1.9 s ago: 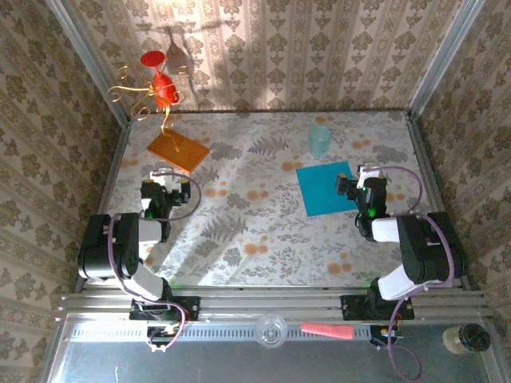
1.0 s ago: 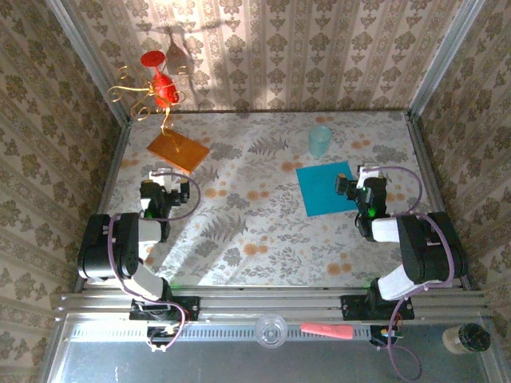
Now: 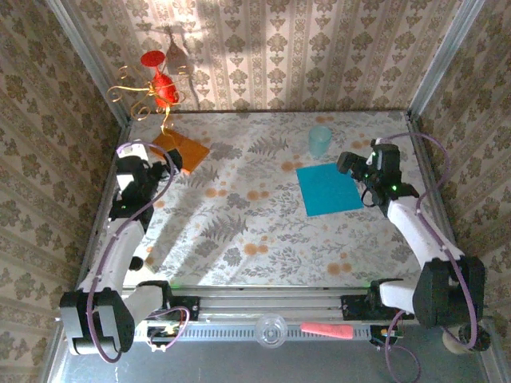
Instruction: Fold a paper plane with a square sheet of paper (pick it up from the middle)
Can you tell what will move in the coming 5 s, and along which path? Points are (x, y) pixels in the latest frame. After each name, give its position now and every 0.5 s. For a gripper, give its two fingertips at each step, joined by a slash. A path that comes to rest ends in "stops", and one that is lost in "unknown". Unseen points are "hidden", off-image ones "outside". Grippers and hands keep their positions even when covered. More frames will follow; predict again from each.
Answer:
blue paper sheet: (329, 188) (329, 188) (329, 188) (307, 198) (303, 199) (298, 201) (278, 209) stops
robot's left gripper: (146, 161)/(173, 152) (220, 189)/(244, 184) (241, 195)/(266, 189) (234, 201)/(258, 194) (236, 197)/(259, 189) (241, 198)/(264, 190) (232, 201)/(256, 193) (255, 194)/(282, 197) (265, 201)/(291, 210) (266, 205)/(288, 212) (267, 206)/(287, 212)
robot's right gripper: (346, 158)/(373, 167) (326, 179)/(340, 185) (321, 190)/(334, 195) (296, 198)/(307, 206) (304, 181)/(317, 185) (304, 191)/(321, 196) (283, 199)/(297, 209) (314, 172)/(335, 188) (328, 184)/(350, 199) stops

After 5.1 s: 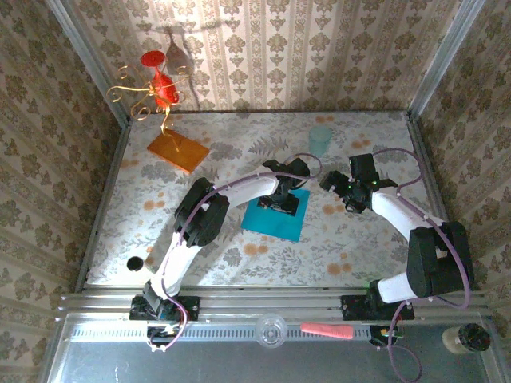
blue paper sheet: (275, 211) (272, 211) (268, 210) (267, 208) (267, 206) (266, 207) (264, 209) stops
robot's left gripper: (267, 206)/(287, 212) (269, 207)/(287, 212) (269, 207)/(281, 210) (258, 178)/(264, 177) (262, 196)/(266, 194) (255, 209)/(259, 207) (254, 210)/(258, 209) (251, 210)/(259, 207) (246, 211)/(257, 206) (246, 212)/(258, 209) (246, 212)/(257, 211)
robot's right gripper: (327, 184)/(349, 199) (327, 185)/(349, 200) (327, 185)/(349, 200) (320, 181)/(341, 195) (301, 184)/(318, 194) (278, 197)/(284, 200) (272, 206)/(273, 207) (274, 209)/(275, 210) (274, 209)/(276, 209) (274, 209)/(276, 209) (291, 193)/(297, 195)

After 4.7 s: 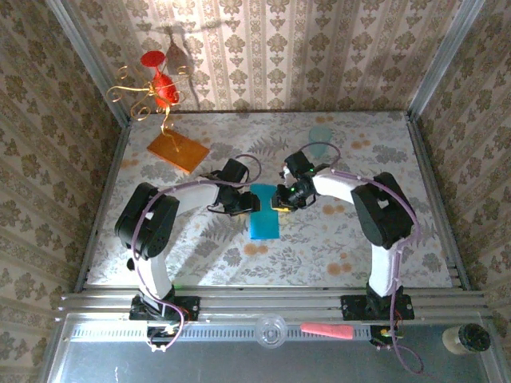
robot's left gripper: (246, 212)/(257, 210) (246, 212)/(257, 212) (245, 212)/(257, 211) (246, 212)/(258, 211) (246, 212)/(258, 212) (246, 212)/(258, 212) (246, 212)/(258, 212) (246, 213)/(258, 212) (244, 207)/(257, 205) (266, 207)/(266, 206) (264, 213)/(265, 213)
robot's right gripper: (275, 206)/(280, 207) (297, 194)/(303, 197) (295, 193)/(301, 195) (294, 195)/(300, 197) (293, 196)/(299, 198) (287, 201)/(292, 202) (273, 211)/(275, 212) (273, 213)/(275, 214) stops

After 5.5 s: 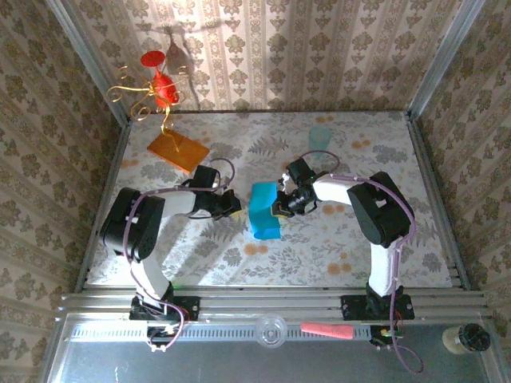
robot's left gripper: (242, 209)/(242, 209) (264, 208)/(264, 208) (243, 200)/(243, 200) (265, 199)/(265, 199) (245, 191)/(246, 191) (266, 190)/(266, 189) (253, 189)/(253, 189) (243, 181)/(243, 181) (264, 206)/(264, 205) (263, 215)/(264, 215) (246, 220)/(246, 220)

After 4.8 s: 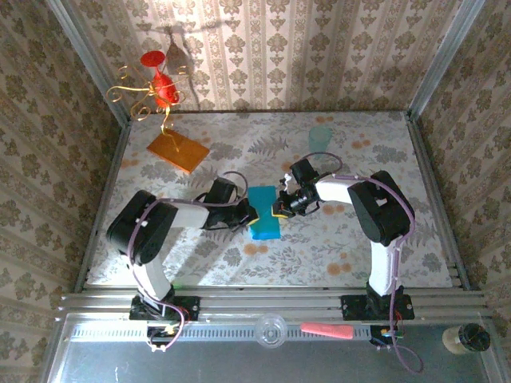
robot's left gripper: (257, 218)/(258, 217) (259, 215)/(259, 215) (252, 227)/(253, 227) (263, 225)/(263, 225) (253, 236)/(253, 235) (239, 231)/(239, 230) (249, 205)/(250, 205) (254, 199)/(256, 197) stops
robot's right gripper: (276, 218)/(277, 218) (276, 218)/(277, 218) (276, 218)/(277, 218) (276, 218)/(277, 218) (276, 218)/(277, 218) (275, 217)/(276, 217) (273, 208)/(278, 209) (290, 215)/(298, 218) (286, 225)/(294, 228) (282, 230)/(289, 233) (279, 232)/(285, 234)

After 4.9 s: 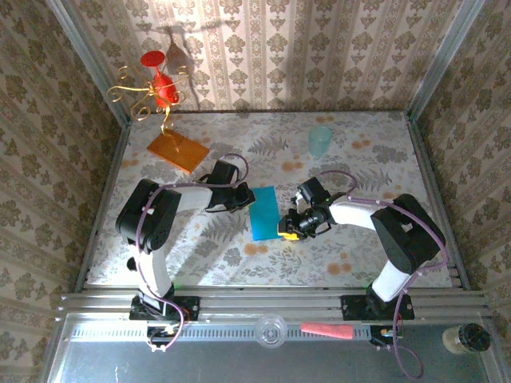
robot's right gripper: (280, 232)/(286, 235) (278, 230)/(282, 232) (280, 232)/(281, 232) (278, 230)/(278, 231) (259, 219)/(260, 219) stops

